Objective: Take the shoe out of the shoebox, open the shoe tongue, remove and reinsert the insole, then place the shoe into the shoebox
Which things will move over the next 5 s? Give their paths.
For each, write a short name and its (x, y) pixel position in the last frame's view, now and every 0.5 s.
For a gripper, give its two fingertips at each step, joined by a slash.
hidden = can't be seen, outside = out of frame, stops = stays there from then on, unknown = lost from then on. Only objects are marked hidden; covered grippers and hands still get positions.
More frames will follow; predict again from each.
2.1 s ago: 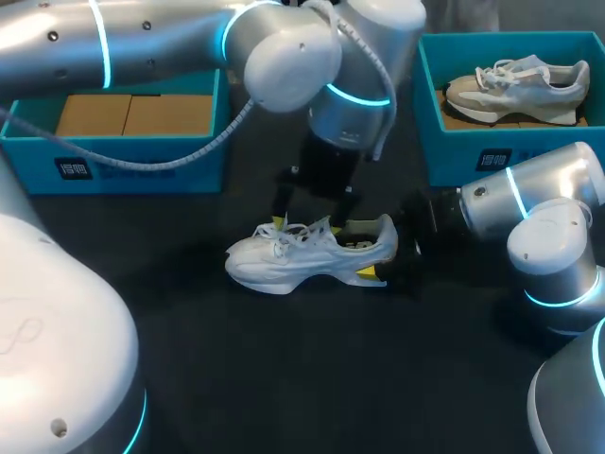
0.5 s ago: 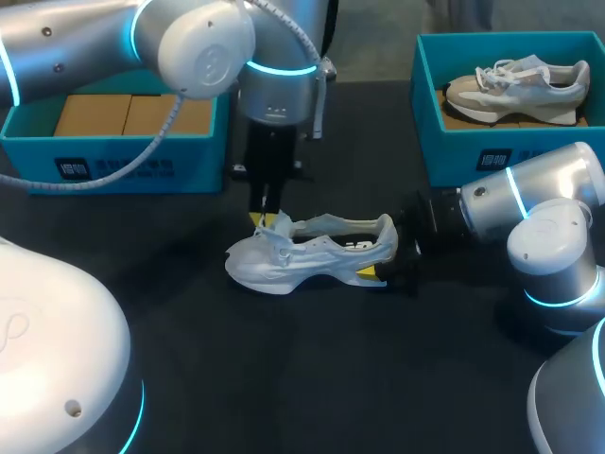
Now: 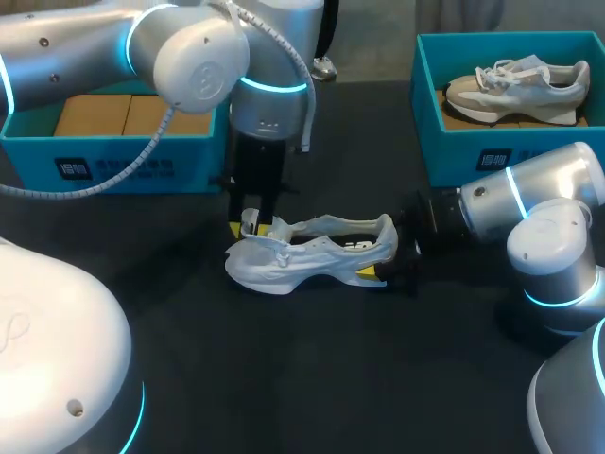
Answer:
robot's left gripper: (241, 233)/(253, 234) (215, 249)/(263, 252) (209, 254)/(259, 257) (218, 237)/(268, 238) (243, 205)/(295, 212) (265, 181)/(308, 204) (282, 176)/(309, 209) (286, 176)/(311, 210) (313, 186)/(315, 200) (334, 213)/(334, 214) (339, 224)/(339, 224)

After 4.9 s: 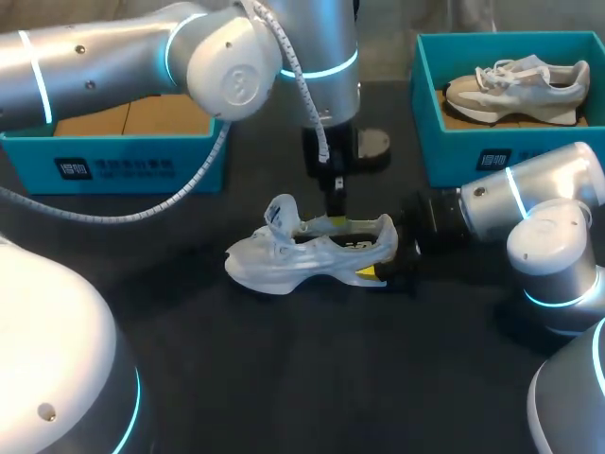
robot's left gripper: (339, 223)/(339, 223) (339, 224)/(339, 224) (338, 230)/(338, 230) (347, 241)/(347, 241) (343, 252)/(343, 252) (342, 254)/(341, 260) (340, 253)/(339, 264) (338, 254)/(338, 256) (334, 247)/(334, 248) (331, 238)/(331, 239) (329, 236)/(329, 237)

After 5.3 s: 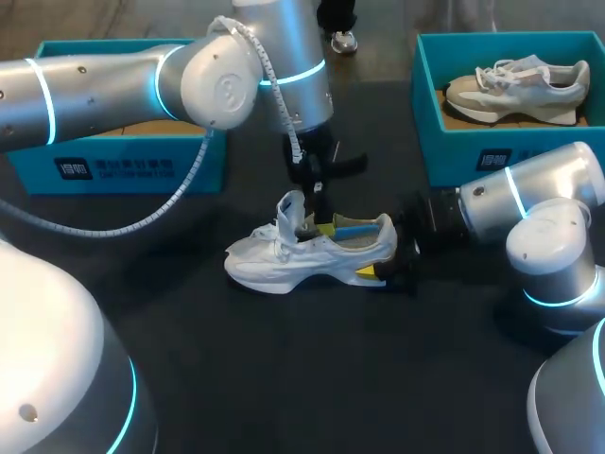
blue and black insole: (316, 243) (320, 240) (324, 237) (328, 235) (328, 235) (329, 235) (329, 236) (329, 236) (329, 236) (335, 228) (342, 221)
robot's left gripper: (329, 233)/(329, 234) (334, 225)/(334, 226) (342, 219)/(342, 220) (347, 217)/(347, 218) (353, 212)/(350, 225) (348, 194)/(343, 232) (352, 190)/(351, 234) (350, 200)/(353, 236) (353, 210)/(355, 233) (356, 215)/(357, 227) (361, 213)/(361, 215)

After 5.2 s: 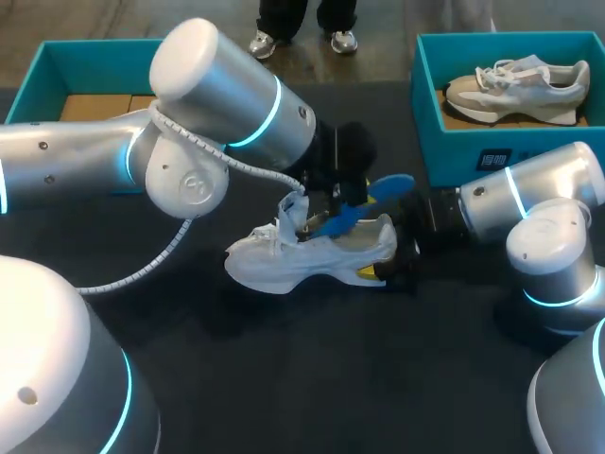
blue and black insole: (344, 218) (359, 194) (371, 173) (367, 171) (370, 163) (366, 148) (361, 140) (354, 126) (372, 127) (367, 132) (363, 139)
robot's left gripper: (370, 201)/(370, 204) (387, 171)/(388, 174) (392, 153)/(392, 156) (388, 151)/(388, 153) (391, 133)/(391, 136) (383, 114)/(383, 115) (373, 95)/(373, 96) (355, 72)/(355, 71) (368, 69)/(367, 69) (370, 71)/(369, 71) (357, 81)/(356, 81)

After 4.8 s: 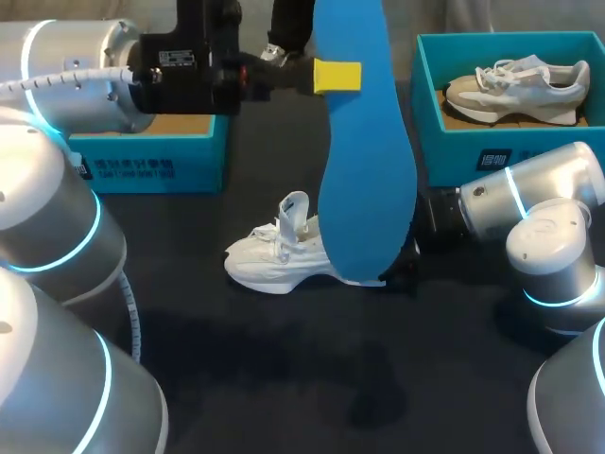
robot's right gripper: (358, 273)/(355, 241) (358, 273)/(355, 241) (358, 273)/(355, 241) (358, 273)/(355, 241) (357, 277)/(354, 240) (358, 275)/(356, 238) (360, 271)/(361, 235) (356, 258)/(363, 223) (348, 256)/(359, 221) (344, 257)/(358, 221) (353, 259)/(362, 220)

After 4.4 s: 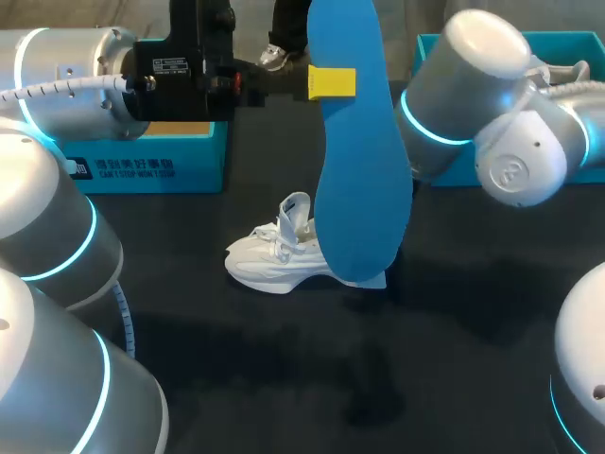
white sneaker: (311, 255) (311, 255) (311, 255) (311, 255) (311, 255) (311, 255) (311, 255) (311, 255) (310, 254) (313, 230) (326, 218)
robot's right gripper: (344, 257)/(358, 221) (348, 258)/(359, 221) (360, 244)/(368, 204) (362, 246)/(369, 206) (362, 246)/(369, 206) (355, 233)/(362, 194) (342, 236)/(349, 199) (340, 247)/(346, 218) (339, 237)/(340, 233) (341, 226)/(342, 225) (348, 230)/(349, 230)

